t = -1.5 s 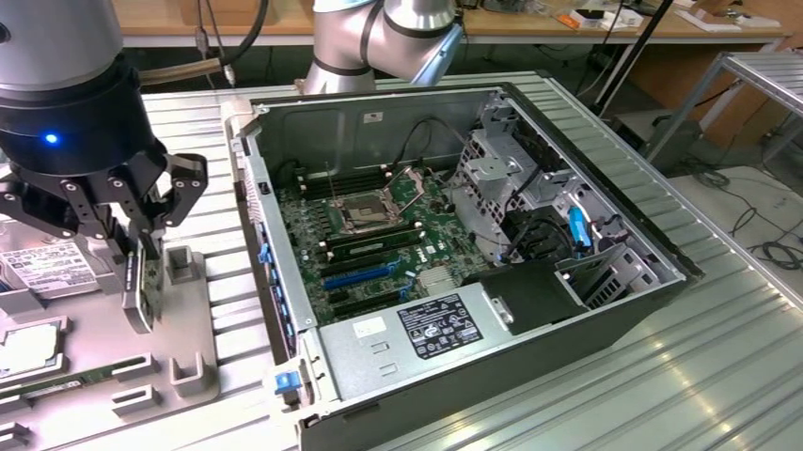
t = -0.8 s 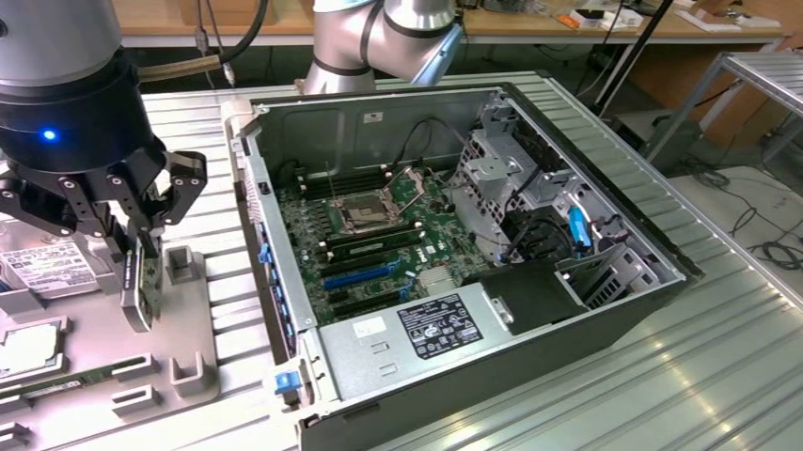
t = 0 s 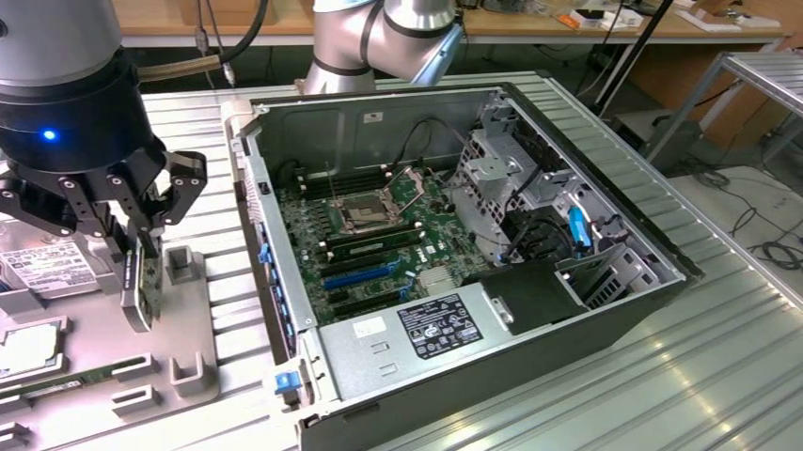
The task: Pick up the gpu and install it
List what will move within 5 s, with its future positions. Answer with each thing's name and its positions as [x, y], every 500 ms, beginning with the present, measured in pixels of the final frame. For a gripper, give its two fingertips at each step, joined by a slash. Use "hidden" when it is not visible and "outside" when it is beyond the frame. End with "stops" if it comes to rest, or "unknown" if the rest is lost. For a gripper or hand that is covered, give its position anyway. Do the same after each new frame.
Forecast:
graphics card: [144, 269] [136, 254] [128, 238] [120, 223] [108, 199] [99, 185] [115, 179] [132, 175] [151, 173] [162, 172] [175, 171]
gripper: [150, 249]/[127, 252] [146, 242]/[122, 245] [132, 213]/[106, 215] [124, 195]/[96, 197] [114, 175]/[85, 177] [104, 154]/[73, 155] [108, 149]/[77, 151] [141, 146]/[111, 148] [158, 145]/[129, 147] [171, 145]/[143, 146] [182, 145]/[155, 146]

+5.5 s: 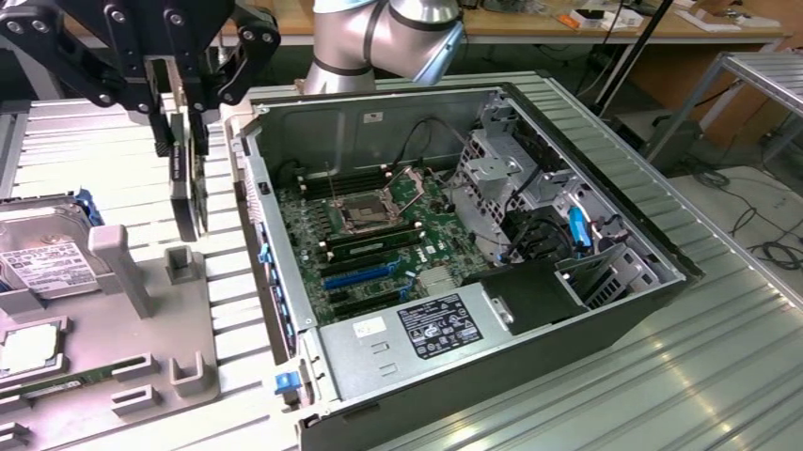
graphics card: [189, 170] [200, 170] [211, 169] [222, 168] [235, 167] [248, 166] [263, 164] [274, 163] [286, 162] [299, 160] [313, 159]
gripper: [197, 145]/[170, 146] [209, 145]/[182, 146] [219, 146]/[193, 147] [228, 146]/[202, 147] [241, 145]/[216, 146] [253, 145]/[229, 146] [271, 144]/[248, 145] [283, 144]/[260, 145] [295, 143]/[273, 144] [305, 143]/[283, 144] [314, 143]/[292, 144]

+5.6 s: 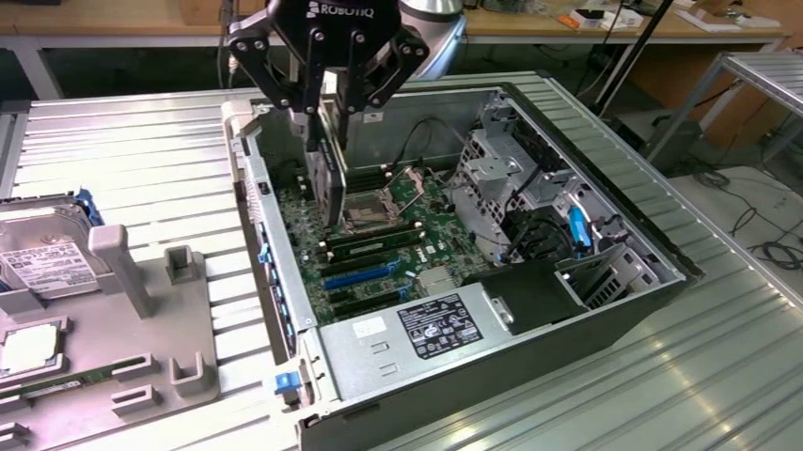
graphics card: [329, 157] [352, 154] [385, 151] [408, 149] [419, 148] [419, 148] [422, 147] stops
gripper: [335, 142]/[314, 143] [356, 140]/[336, 141] [385, 138]/[367, 139] [414, 137]/[396, 137] [427, 136]/[410, 137] [426, 136]/[410, 137] [426, 136]/[409, 137] [429, 135]/[412, 136] [439, 134]/[423, 135] stops

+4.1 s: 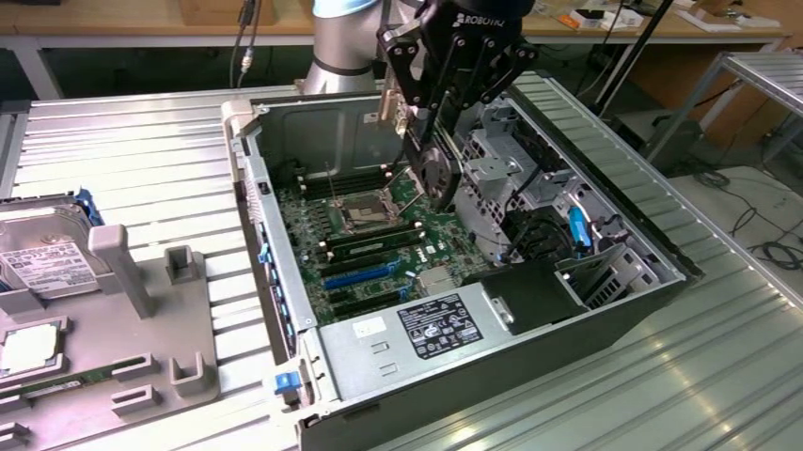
graphics card: [429, 145] [428, 144] [427, 144] [425, 144] [422, 144] [418, 144] [415, 145] [413, 146] stops
gripper: [439, 134]/[423, 135] [439, 134]/[423, 136] [439, 134]/[424, 137] [438, 133]/[425, 138] [438, 133]/[426, 139] [437, 134]/[428, 141] [436, 134]/[429, 142] [436, 134]/[431, 144] stops

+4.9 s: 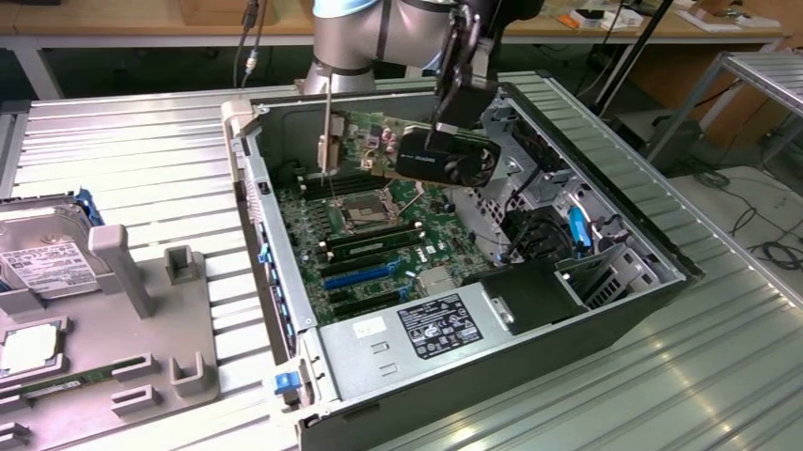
graphics card: [410, 150] [410, 152] [411, 154] [412, 156] [413, 159] [414, 162] [414, 164] [413, 167] [413, 169] [410, 169] [404, 168]

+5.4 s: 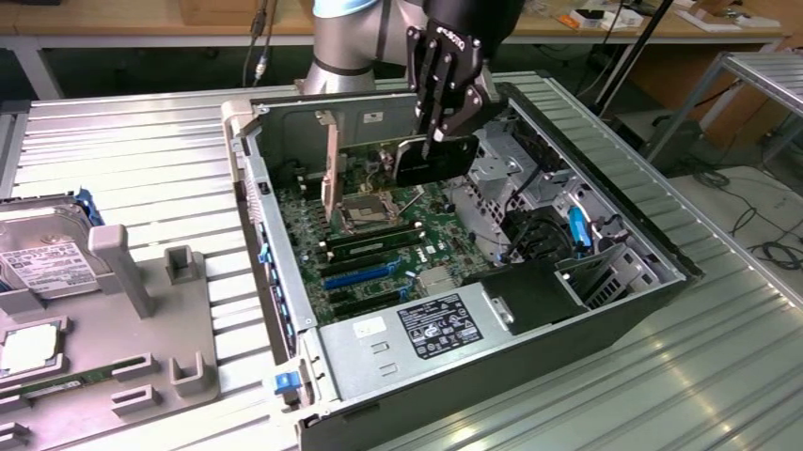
graphics card: [400, 167] [392, 159] [387, 155] [383, 152] stops
gripper: [421, 142]/[429, 152] [412, 135]/[420, 145] [408, 132]/[414, 141] [402, 128]/[409, 137] [399, 126]/[406, 135] [399, 125]/[405, 134] [398, 129]/[404, 138] stops

